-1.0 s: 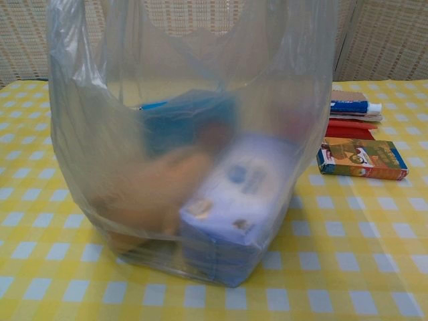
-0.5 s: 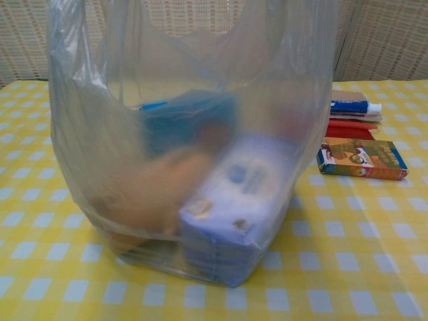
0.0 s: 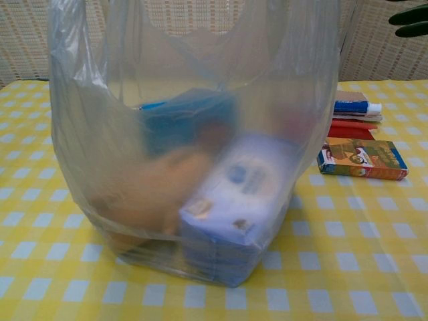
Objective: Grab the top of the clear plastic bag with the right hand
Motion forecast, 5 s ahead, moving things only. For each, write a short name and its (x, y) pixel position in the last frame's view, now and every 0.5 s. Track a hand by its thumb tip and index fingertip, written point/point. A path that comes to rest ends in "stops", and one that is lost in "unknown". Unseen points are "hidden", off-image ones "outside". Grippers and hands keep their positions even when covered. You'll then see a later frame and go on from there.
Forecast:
clear plastic bag with groceries: (193, 141) (194, 140) (194, 140) (192, 143) (191, 148) (189, 155) (187, 159) (185, 158) (184, 153) (183, 150) (181, 148)
black five-fingered robot hand: (427, 67)/(393, 0) (402, 77)/(331, 0) (366, 91)/(278, 0) (312, 102)/(225, 1) (256, 104)/(176, 2) (198, 92)/(138, 7) (152, 107)/(111, 28) (118, 77)/(76, 16) (96, 33)/(65, 0) (89, 0)/(58, 0) (68, 0)/(29, 0)

